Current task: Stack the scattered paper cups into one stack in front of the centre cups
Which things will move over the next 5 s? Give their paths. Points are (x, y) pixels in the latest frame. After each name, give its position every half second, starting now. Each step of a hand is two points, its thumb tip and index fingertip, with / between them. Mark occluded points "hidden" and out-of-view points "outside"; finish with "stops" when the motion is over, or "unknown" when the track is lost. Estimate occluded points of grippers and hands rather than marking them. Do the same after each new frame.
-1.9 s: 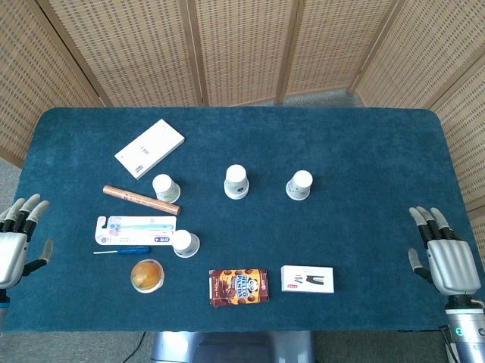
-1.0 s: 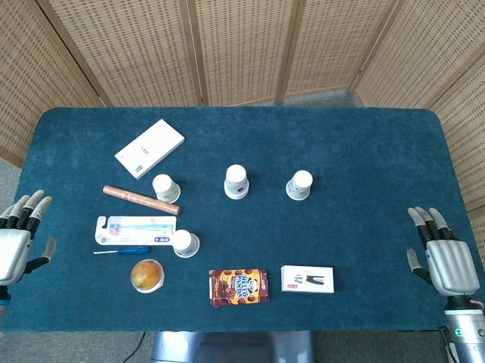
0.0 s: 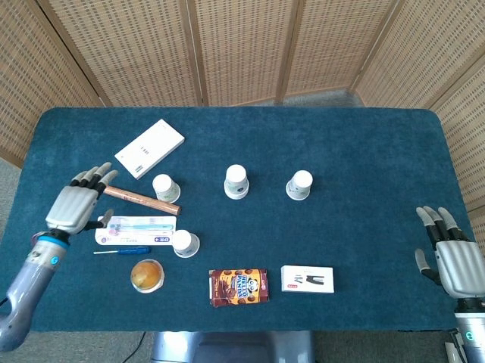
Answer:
white paper cup: (166, 188) (166, 188) (166, 188) (166, 188) (165, 187) (163, 188) (173, 205) (189, 232) (184, 236) (180, 235) (179, 236)
left robot hand: (111, 210)/(117, 172) (142, 200)/(149, 164) (158, 199)/(166, 165) (166, 197)/(175, 169) (166, 193)/(174, 173) (163, 194)/(172, 173) (171, 213)/(184, 191) (187, 239)/(204, 218) (181, 243)/(198, 222) (176, 242)/(193, 221) (175, 244)/(192, 222)
right robot hand: (418, 250)/(418, 209) (427, 252)/(429, 209) (434, 254)/(437, 211) (438, 256)/(442, 213) (438, 256)/(441, 213) (431, 254)/(434, 211) (426, 253)/(428, 210) stops

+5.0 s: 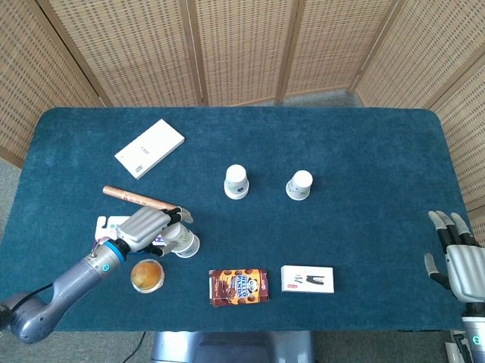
white paper cup: (179, 236) (183, 240) (184, 242) (184, 242) (184, 242) (184, 242) (189, 239) (210, 232) (236, 227) (249, 227) (251, 227)
white paper cup: (185, 244) (185, 244) (185, 244) (185, 244) (185, 244) (185, 244) (190, 241) (211, 234) (237, 229) (249, 228) (251, 228)
left robot hand: (175, 244)/(192, 222) (174, 247)/(195, 213) (174, 244)/(195, 208) (162, 244)/(183, 208) (164, 250)/(188, 216) (178, 252)/(200, 223) (189, 249)/(205, 228) (209, 243)/(223, 226) (236, 238)/(249, 221) (244, 237)/(263, 212) (219, 236)/(242, 202)
right robot hand: (427, 254)/(430, 212) (427, 254)/(429, 212) (424, 253)/(424, 212) (406, 248)/(405, 206) (399, 246)/(397, 204) (407, 250)/(407, 207) (411, 252)/(412, 209) (411, 253)/(412, 209) (413, 253)/(413, 209) (414, 252)/(415, 208) (404, 247)/(403, 204)

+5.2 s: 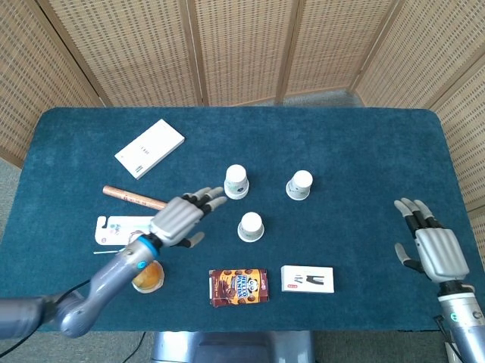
white paper cup: (299, 185) (299, 185) (299, 185) (299, 185) (299, 185) (299, 185) (300, 186) (302, 188) (303, 192) (301, 199) (292, 207)
left robot hand: (203, 234)/(227, 199) (142, 237)/(159, 196) (121, 240)/(135, 196) (122, 242)/(136, 199) (122, 242)/(134, 199) (116, 241)/(127, 197) (112, 240)/(122, 196) (110, 240)/(120, 196) (108, 240)/(118, 195) (107, 242)/(119, 198) (105, 245)/(117, 201)
right robot hand: (397, 244)/(396, 201) (372, 235)/(365, 195) (344, 221)/(335, 184) (326, 205)/(316, 170) (312, 197)/(300, 164) (303, 194)/(291, 164) (303, 195)/(290, 163) (306, 196)/(294, 167) (307, 200)/(296, 171) (306, 208)/(294, 177) (299, 217)/(284, 183)

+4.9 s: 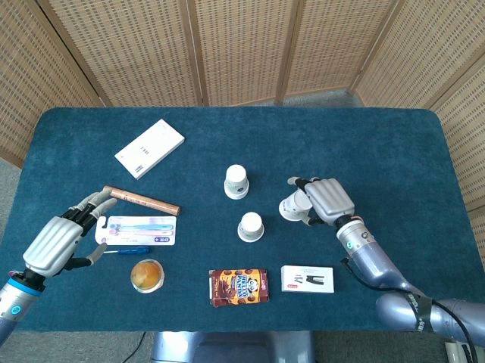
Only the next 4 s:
white paper cup: (296, 205) (280, 213) (263, 217) (253, 217) (254, 220) (251, 224) stops
left robot hand: (105, 244)/(117, 200) (105, 247)/(117, 202) (102, 247)/(113, 203) (98, 245)/(108, 201) (98, 245)/(109, 201) (98, 247)/(109, 203) (94, 249)/(104, 205) (78, 253)/(85, 209) (62, 257)/(64, 213)
right robot hand: (302, 216)/(288, 181) (286, 223)/(270, 189) (269, 227)/(252, 193) (261, 227)/(246, 195) (261, 229)/(243, 194) (259, 232)/(241, 196) (273, 227)/(256, 188) (318, 211)/(310, 169) (370, 212)/(369, 169)

